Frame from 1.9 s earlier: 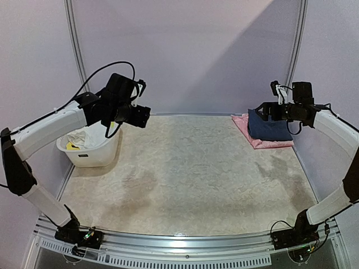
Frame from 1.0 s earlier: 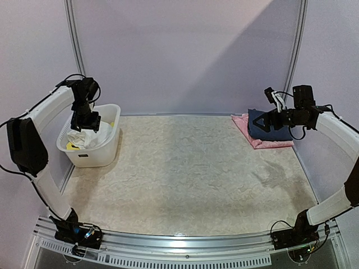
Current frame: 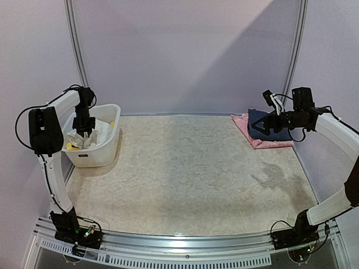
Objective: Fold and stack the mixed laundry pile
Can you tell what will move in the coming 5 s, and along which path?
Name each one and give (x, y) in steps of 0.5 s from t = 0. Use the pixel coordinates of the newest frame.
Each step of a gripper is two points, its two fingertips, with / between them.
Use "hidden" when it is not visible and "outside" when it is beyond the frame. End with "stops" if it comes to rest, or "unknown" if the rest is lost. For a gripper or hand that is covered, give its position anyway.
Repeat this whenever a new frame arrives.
white T-shirt: (91, 135) (90, 132) (79, 112) (123, 121) (169, 140) (203, 168) stops
robot's left gripper: (84, 137)/(88, 137) (83, 118)/(83, 118) (77, 50)/(77, 50) (127, 20)/(127, 20) (214, 77)/(214, 77) (222, 126)/(232, 120) (148, 135)/(159, 136) (122, 144)/(134, 146) (117, 148)/(129, 149) (117, 150)/(129, 152) (109, 150)/(120, 155)
robot's right gripper: (252, 126)/(263, 119) (252, 127)/(262, 121) (252, 127)/(262, 121) (252, 128)/(261, 121) (274, 107)/(282, 107) (275, 126)/(283, 120) (236, 182)/(234, 169) (213, 203)/(211, 196) (207, 208)/(205, 200) (207, 206)/(205, 199) (203, 201)/(203, 200)

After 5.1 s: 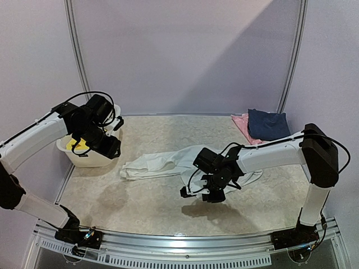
white T-shirt: (202, 169) (208, 159) (210, 154) (207, 158) (206, 160) (207, 158) (183, 152) (167, 157) (163, 160) stops
robot's left gripper: (108, 150)/(119, 155) (113, 158)/(123, 164) (144, 146)/(154, 153) (192, 122)/(200, 133) (217, 127)/(225, 138) (221, 128)/(221, 128) (145, 94)/(145, 94) (116, 114)/(123, 116) (182, 140)/(188, 148) (216, 165)/(220, 175) (213, 171)/(216, 180)
robot's right gripper: (204, 200)/(204, 199) (212, 135)/(212, 134) (226, 114)/(226, 113) (223, 121)/(223, 121) (224, 128)/(224, 128) (232, 121)/(234, 114) (251, 145)/(261, 141) (234, 162)/(243, 156) (243, 148)/(252, 146) (255, 144)/(264, 144) (255, 144)/(263, 144)

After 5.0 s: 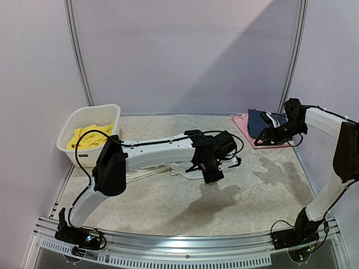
white T-shirt: (163, 160) (163, 160) (163, 160) (168, 162) (189, 169) (192, 170) (192, 170) (192, 170) (194, 170) (197, 170) (198, 170)
robot's left gripper: (213, 171)/(216, 180) (160, 139)/(170, 146) (118, 141)/(130, 144) (111, 144)/(123, 147) (113, 150)/(125, 153) (115, 162)/(126, 163) (133, 172)/(143, 170) (144, 167)/(148, 166) (153, 154)/(153, 154) (194, 138)/(194, 138) (208, 150)/(212, 145)
robot's right gripper: (255, 144)/(263, 144) (238, 158)/(245, 151) (207, 176)/(208, 164) (213, 176)/(213, 176) (256, 179)/(258, 173) (203, 149)/(205, 139) (197, 160)/(199, 150) (198, 157)/(200, 147) (193, 161)/(195, 151) (202, 159)/(202, 148) (231, 158)/(235, 150)

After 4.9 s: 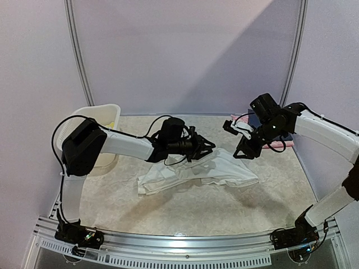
white T-shirt: (198, 170) (197, 170) (197, 169) (197, 169) (197, 169) (198, 169) (198, 169) (205, 167) (220, 161) (229, 157) (223, 157)
robot's left gripper: (211, 149)/(214, 145) (181, 126)/(186, 120) (165, 135)/(171, 130) (162, 135)/(169, 130) (160, 137)/(167, 133) (159, 136)/(166, 132) (158, 138)/(165, 134) (146, 150)/(154, 149) (159, 169)/(167, 175) (168, 171)/(175, 180) (169, 174)/(169, 174)
robot's right gripper: (233, 157)/(237, 150) (216, 152)/(221, 149) (215, 152)/(219, 152) (216, 154)/(220, 154) (215, 154)/(218, 154) (215, 156)/(218, 156) (215, 155)/(215, 155) (241, 119)/(241, 118) (277, 105)/(278, 105) (276, 111)/(276, 111) (275, 112)/(275, 112)

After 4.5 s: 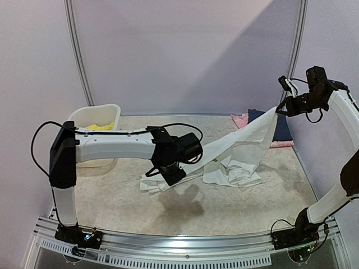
white T-shirt: (229, 157) (223, 157) (216, 157) (210, 167) (205, 177) (205, 177) (205, 176) (199, 145) (193, 113) (192, 111) (195, 138)
robot's left gripper: (168, 171)/(175, 180) (169, 174)/(169, 174) (125, 148)/(125, 148) (128, 182)/(130, 184) (150, 186)/(153, 189) (144, 208)/(147, 214) (146, 212)/(146, 212) (132, 110)/(132, 110) (122, 54)/(122, 54) (107, 32)/(107, 32) (106, 30)/(106, 30)
robot's right gripper: (276, 111)/(276, 111) (275, 112)/(275, 112) (293, 114)/(293, 114) (290, 140)/(290, 140) (284, 148)/(284, 148) (283, 148)/(283, 148) (283, 148)/(283, 147) (294, 98)/(294, 98) (299, 64)/(300, 64) (330, 36)/(331, 36) outside

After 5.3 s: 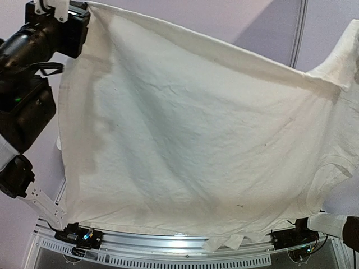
white T-shirt: (196, 134) (181, 114) (189, 95) (193, 96) (194, 128) (190, 153) (170, 158) (179, 151) (188, 144) (197, 137) (186, 154)
robot's left gripper: (87, 6)/(87, 6) (92, 32)/(92, 32) (97, 40)/(97, 40) (90, 43)/(90, 43) (95, 32)/(95, 32) (78, 9)/(78, 9) (119, 94)/(119, 94) (127, 89)/(127, 89) (101, 37)/(101, 37) (100, 28)/(100, 28) (87, 8)/(87, 8)
robot's right gripper: (352, 23)/(352, 22) (292, 50)/(292, 50) (300, 37)/(300, 37) (314, 32)/(314, 32) outside (357, 5)/(358, 5) (270, 96)/(270, 96) (269, 83)/(269, 83) (305, 27)/(306, 27) outside outside

